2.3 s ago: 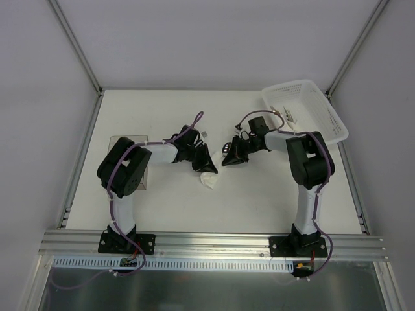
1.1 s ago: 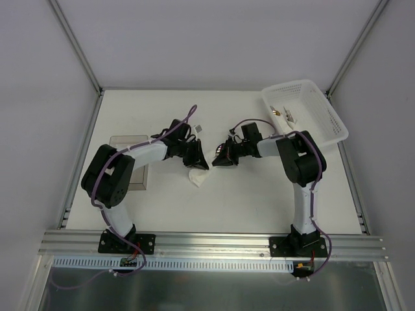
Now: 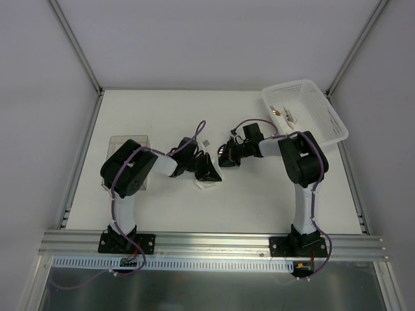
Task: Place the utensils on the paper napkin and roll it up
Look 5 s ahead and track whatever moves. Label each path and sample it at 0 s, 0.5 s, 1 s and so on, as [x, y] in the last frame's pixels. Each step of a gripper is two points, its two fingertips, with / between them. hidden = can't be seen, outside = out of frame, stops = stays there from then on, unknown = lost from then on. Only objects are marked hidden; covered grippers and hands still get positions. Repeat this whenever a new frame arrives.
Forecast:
white napkin with spoon and fork: [212, 168] [213, 169] [214, 169] [214, 169] [214, 170] [214, 170] [214, 170] [216, 170] [217, 170] [220, 170] [224, 170]
robot's left gripper: [220, 181]/[221, 181] [222, 182]/[222, 182] [222, 182]/[222, 182] [221, 182]/[222, 182] [212, 181]/[216, 180] [203, 181]/[208, 181] [200, 179]/[205, 182] [204, 182]/[209, 186] [205, 182]/[207, 184] [210, 190]/[210, 191] [213, 190]/[214, 190]
robot's right gripper: [215, 166]/[215, 166] [230, 173]/[230, 173] [221, 160]/[221, 160] [217, 166]/[217, 166] [216, 167]/[216, 167] [216, 167]/[216, 167] [216, 168]/[216, 168] [216, 168]/[216, 168] [216, 168]/[216, 168] [216, 169]/[216, 169] [221, 166]/[222, 167]

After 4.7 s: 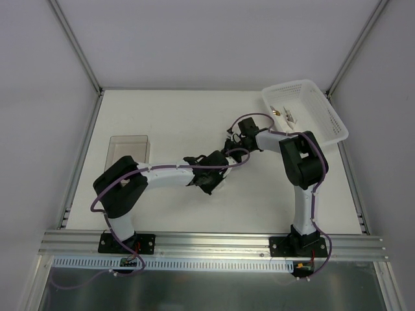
white napkin with spoon and fork: [221, 170] [226, 170] [225, 171] [223, 171] [220, 172] [217, 172] [214, 170] stops
robot's left gripper: [211, 190]/[211, 191] [214, 190]/[214, 190] [216, 191]/[216, 191] [216, 190]/[217, 192] [210, 175]/[214, 177] [211, 186]/[212, 186] [214, 187]/[215, 187] [208, 177]/[213, 176] [202, 170]/[210, 169] [207, 168]/[213, 167] [211, 168]/[215, 166]
robot's right gripper: [217, 169]/[217, 169] [227, 163]/[227, 164] [219, 162]/[219, 162] [223, 173]/[223, 173] [223, 175]/[223, 175] [223, 174]/[223, 174] [219, 169]/[219, 169] stops

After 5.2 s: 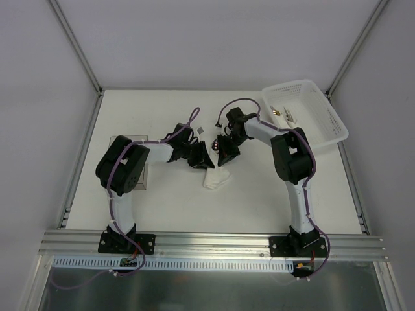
white napkin with spoon and fork: [216, 167] [217, 167] [215, 167] [214, 167] [217, 163] [218, 162] [219, 161] [218, 158] [216, 155] [214, 156] [213, 158]
robot's left gripper: [211, 168]/[214, 167] [211, 168]/[214, 167] [210, 168]/[212, 168] [209, 167]/[210, 167] [212, 162]/[213, 162] [213, 163]/[214, 162] [214, 161]/[215, 161] [213, 161]/[215, 160] [209, 154]/[213, 154] [204, 153]/[210, 155] [208, 150]/[213, 151]
robot's right gripper: [219, 166]/[219, 166] [220, 164]/[221, 164] [222, 148]/[230, 151] [218, 147]/[226, 152] [217, 151]/[223, 156] [213, 148]/[218, 152] [213, 151]/[215, 153] [213, 150]/[213, 151] [209, 145]/[209, 145] [207, 147]/[207, 147] [205, 149]/[205, 149]

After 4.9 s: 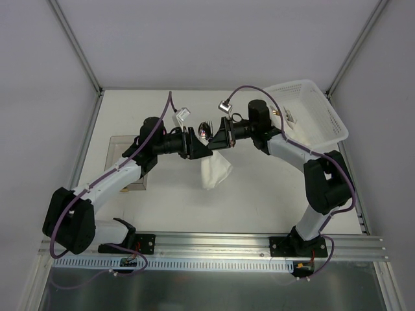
white napkin with spoon and fork: [213, 158] [212, 155] [210, 152] [205, 151] [191, 141] [187, 138] [185, 136] [186, 136] [187, 134] [189, 133] [192, 131]
robot's left gripper: [208, 150]/[212, 152] [210, 150]/[213, 151] [212, 147]/[213, 148] [208, 150]/[209, 150] [189, 136]/[191, 136] [184, 135]/[186, 134] [186, 132]/[187, 132] [188, 132]/[189, 132] [191, 131]/[192, 130] [195, 129]/[195, 129] [195, 129]/[196, 128]
robot's right gripper: [205, 149]/[205, 149] [204, 145]/[204, 145] [203, 141]/[203, 141] [210, 129]/[210, 132] [231, 129]/[232, 129] [206, 137]/[208, 135] [195, 147]/[200, 145] [189, 149]/[195, 146] [188, 147]/[191, 146] [188, 144]/[190, 145] [189, 143]/[189, 144]

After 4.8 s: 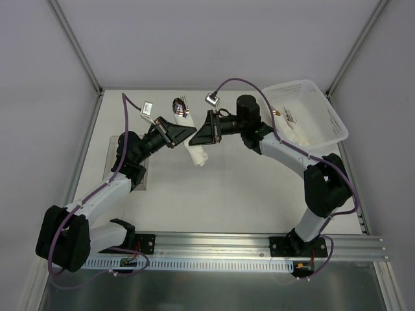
white napkin with spoon and fork: [190, 132] [196, 129] [213, 124] [212, 123] [210, 124] [209, 126] [209, 129] [210, 133] [212, 134] [214, 132] [227, 123]
robot's left gripper: [195, 128]/[196, 128] [192, 129]/[197, 127] [192, 133]/[199, 132] [204, 133]/[208, 133] [208, 137]/[210, 139] [209, 138]/[210, 138] [207, 141]/[209, 141] [208, 143]/[209, 143] [210, 144]/[210, 144] [211, 141]/[211, 141] [211, 136]/[214, 137]
robot's right gripper: [189, 144]/[189, 144] [195, 140]/[195, 140] [212, 135]/[211, 135] [211, 134]/[211, 135] [210, 133]/[210, 134] [208, 137]/[208, 138] [208, 139]/[207, 140] [210, 146]/[210, 146] [211, 147]/[211, 148] [213, 145]/[214, 145] [221, 139]/[221, 139]

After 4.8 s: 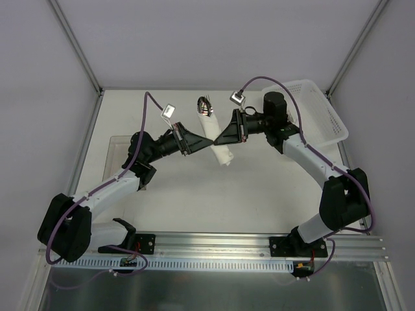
white napkin with spoon and fork: [215, 131] [245, 110] [275, 90] [291, 96] [299, 112] [305, 124] [302, 128] [302, 130] stops
white plastic basket: [305, 116] [305, 116] [305, 116] [304, 116] [304, 116] [302, 117] [298, 120] stops
robot's left gripper: [212, 140]/[213, 140] [206, 132]/[216, 134] [202, 139]/[215, 141] [202, 142]/[215, 144] [202, 143]/[215, 144] [201, 144]/[214, 146] stops
robot's right gripper: [214, 143]/[214, 143] [255, 118]/[255, 118] [275, 101]/[275, 102] [319, 122]/[320, 122] [311, 131]/[312, 131] [310, 135]/[312, 135] [302, 140]/[303, 140] stops

